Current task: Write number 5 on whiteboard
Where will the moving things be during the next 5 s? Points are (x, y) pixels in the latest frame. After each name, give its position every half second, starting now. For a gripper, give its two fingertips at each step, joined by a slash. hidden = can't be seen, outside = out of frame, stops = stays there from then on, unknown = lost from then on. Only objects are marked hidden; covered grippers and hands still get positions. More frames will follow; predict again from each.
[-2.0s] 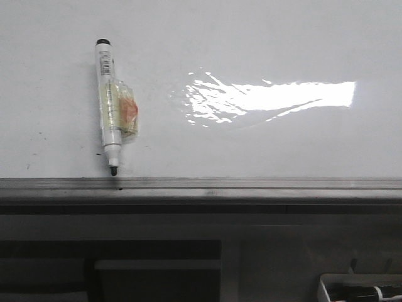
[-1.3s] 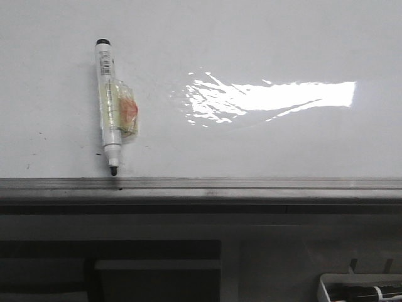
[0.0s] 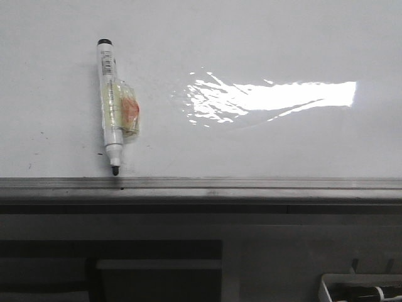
white marker with taped red magnet: (113, 106) (113, 106) (129, 106) (170, 107) (194, 111) (226, 113) (229, 106) (235, 124) (273, 19) (267, 28) (283, 39)
robot's left gripper: outside outside/(12, 91) (99, 148)/(130, 138) (124, 150)/(133, 148) (138, 148)/(139, 158) (176, 139)/(176, 151) (179, 134)/(179, 147) (170, 128)/(177, 166) outside outside outside
robot's right gripper: outside outside outside outside outside (279, 47)/(304, 38) (249, 52)/(265, 47) (262, 68)/(270, 65) outside outside (298, 2)/(308, 3)

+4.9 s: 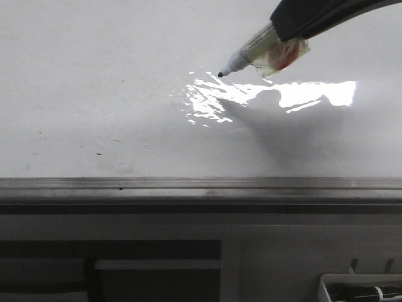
white marker with taped red magnet: (281, 39) (292, 41) (294, 77) (294, 54) (295, 31) (292, 37) (287, 49) (295, 50) (325, 42) (330, 49) (313, 69)
robot's left gripper: outside outside outside outside outside outside outside outside outside outside (72, 40)/(74, 62)
robot's right gripper: outside (307, 6)/(317, 6) (313, 38)/(322, 38) (352, 52)/(362, 52) (287, 7)/(297, 8) outside (295, 13)/(305, 13) (299, 17)/(309, 18) (350, 11)/(361, 11) outside outside

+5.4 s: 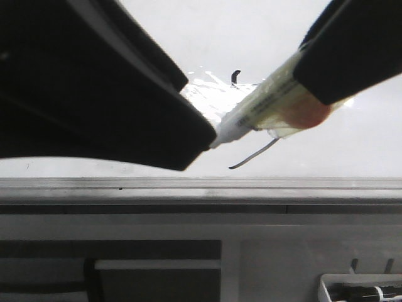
white marker with taped red magnet: (300, 85) (255, 88) (237, 89) (220, 46) (179, 67) (172, 85) (175, 97) (177, 104) stops
robot's left gripper: (178, 100)/(194, 142) (207, 124)/(226, 155) (213, 130)/(221, 149) (200, 95)/(210, 101) (179, 113)/(189, 111) (176, 124)/(185, 122) (166, 119)/(192, 113) (156, 103)/(201, 91) outside outside outside
robot's right gripper: (306, 29)/(309, 20) (257, 17)/(258, 5) (257, 16)/(258, 4) outside outside outside outside outside outside stops

